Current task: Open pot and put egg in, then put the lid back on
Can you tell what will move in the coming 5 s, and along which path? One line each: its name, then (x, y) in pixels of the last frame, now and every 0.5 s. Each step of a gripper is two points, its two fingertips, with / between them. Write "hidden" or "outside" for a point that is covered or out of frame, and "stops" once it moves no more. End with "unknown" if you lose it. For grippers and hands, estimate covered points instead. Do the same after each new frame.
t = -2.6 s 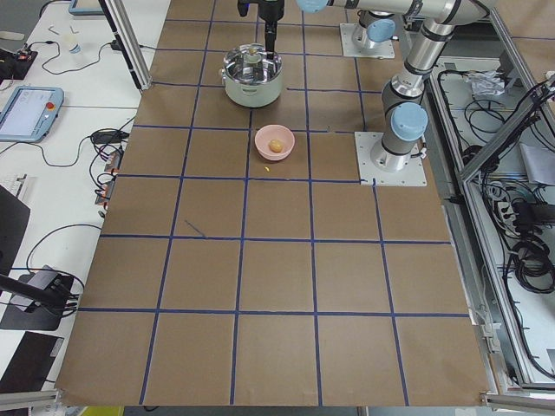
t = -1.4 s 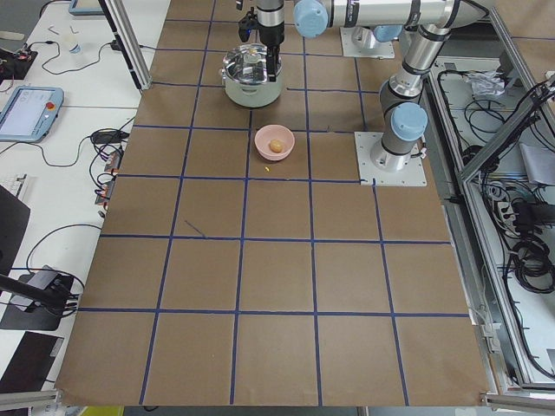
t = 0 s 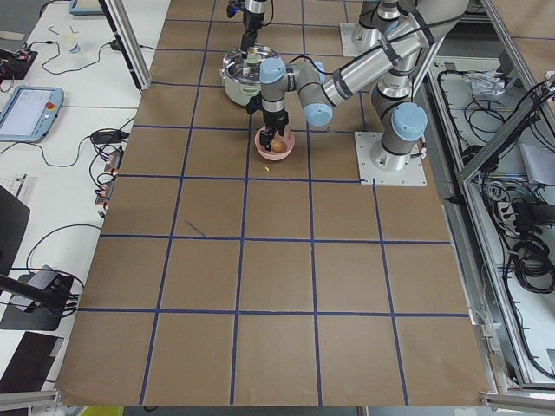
glass pot lid: (252, 64) (252, 64) (252, 63) (251, 52) (249, 41) (248, 29) (250, 14) (251, 10) stops
robot's right gripper: (243, 61)/(249, 50) (244, 62)/(249, 53) (246, 61)/(249, 55) (244, 56)/(247, 50) (242, 41)/(245, 36) (241, 24)/(244, 19) (243, 7)/(245, 2) stops

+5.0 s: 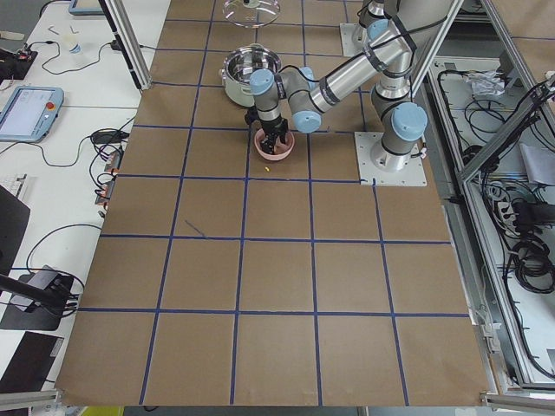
brown egg: (275, 148) (274, 148) (272, 148) (273, 148) (274, 148) (274, 148) (275, 148) (275, 147) (269, 125) (264, 101) (259, 78)
robot's left gripper: (274, 156)/(283, 144) (272, 155)/(282, 143) (267, 151)/(276, 140) (267, 152)/(276, 141) (268, 153)/(277, 142) (269, 154)/(278, 143) (270, 154)/(277, 144) (270, 153)/(276, 146) (267, 150)/(273, 143) (261, 121)/(265, 112) (255, 80)/(257, 72)

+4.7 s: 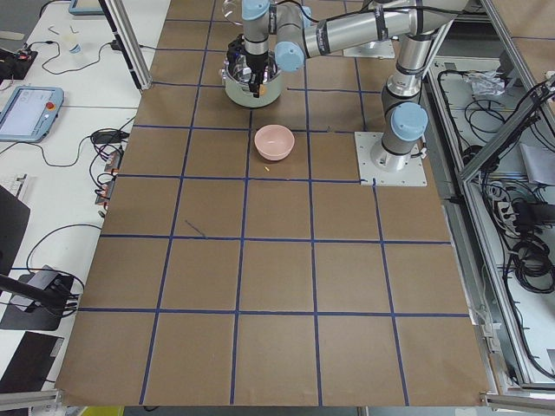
glass pot lid: (251, 10) (251, 10) (251, 10) (251, 10) (251, 18) (250, 29) (250, 40) (251, 54) (251, 60) stops
brown egg: (261, 89) (258, 76) (255, 72) (251, 78) hidden hidden hidden hidden hidden hidden hidden
robot's left gripper: (257, 98)/(260, 90) (252, 71)/(255, 64) (249, 77)/(253, 71) (246, 75)/(254, 62) (252, 62)/(259, 47) (264, 56)/(268, 39) (270, 59)/(272, 42) stops
robot's right gripper: (244, 5)/(246, 0) (244, 5)/(246, 0) (244, 5)/(246, 0) (244, 5)/(246, 0) (244, 8)/(247, 3) (246, 18)/(248, 13) (244, 36)/(247, 31) (245, 50)/(248, 45) (245, 56)/(249, 51) stops

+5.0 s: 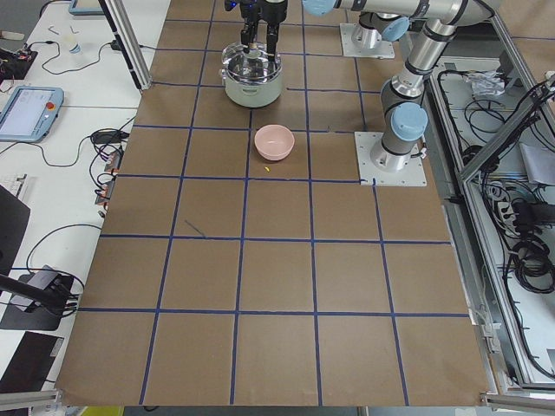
robot's right gripper: (245, 55)/(248, 50) (245, 58)/(249, 52) (245, 58)/(249, 53) (245, 59)/(249, 53) (245, 59)/(249, 53) (245, 59)/(249, 54) (245, 59)/(249, 53) (243, 58)/(248, 49) (232, 29)/(236, 21) outside outside

